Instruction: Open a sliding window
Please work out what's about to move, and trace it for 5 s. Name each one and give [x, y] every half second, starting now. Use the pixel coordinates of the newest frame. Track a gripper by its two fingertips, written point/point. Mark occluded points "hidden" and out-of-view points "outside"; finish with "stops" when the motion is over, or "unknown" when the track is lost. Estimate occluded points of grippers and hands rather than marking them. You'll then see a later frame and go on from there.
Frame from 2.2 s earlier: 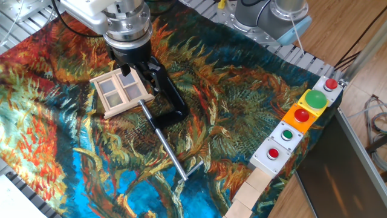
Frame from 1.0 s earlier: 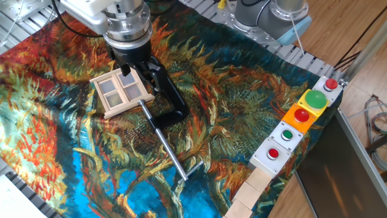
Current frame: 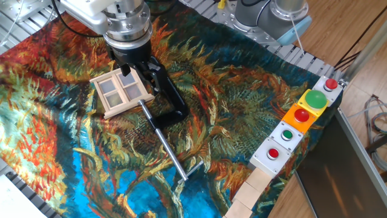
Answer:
gripper: [155, 91]/[129, 73] [135, 88]/[134, 88] [120, 91]/[119, 91] [117, 92]/[117, 92] [116, 97]/[116, 97] [124, 102]/[123, 101] [131, 101]/[130, 101] [134, 102]/[133, 102] [135, 100]/[129, 98] [132, 88]/[124, 86] [125, 82]/[124, 82]

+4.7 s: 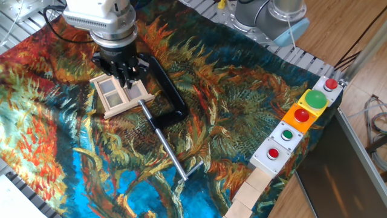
gripper: [131, 86]/[124, 85] [124, 82]/[123, 82] [121, 83]/[116, 82] [121, 84]/[116, 83] [121, 77]/[117, 76] [121, 74]/[116, 74] [125, 72]/[121, 71] [128, 74]/[124, 74] [126, 77]/[122, 77] [126, 80]/[122, 80] [126, 80]/[125, 80]

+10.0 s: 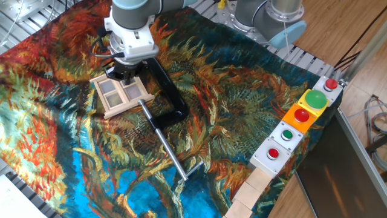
wooden sliding window sash: [127, 79] [127, 80] [128, 81] [128, 82] [128, 82] [128, 82] [129, 83] [129, 83] [129, 83] [129, 84] [130, 86]
gripper: [128, 83]/[127, 83] [129, 84]/[129, 84] [131, 86]/[130, 86] [129, 84]/[129, 85] [128, 84]/[128, 84] [129, 85]/[129, 85] [131, 87]/[131, 87] [131, 86]/[131, 86] [130, 85]/[129, 85] [131, 86]/[130, 86] [134, 89]/[134, 90]

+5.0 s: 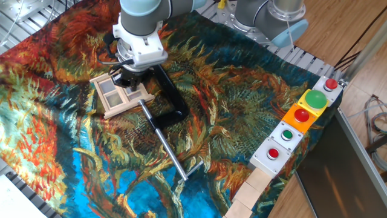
gripper: [134, 89]/[134, 90] [134, 89]/[134, 89] [132, 87]/[132, 87] [135, 90]/[134, 90] [138, 92]/[137, 92] [138, 91]/[137, 91] [131, 83]/[130, 83] [126, 76]/[125, 76] [125, 81]/[125, 81] [132, 85]/[132, 85] [134, 91]/[133, 91]

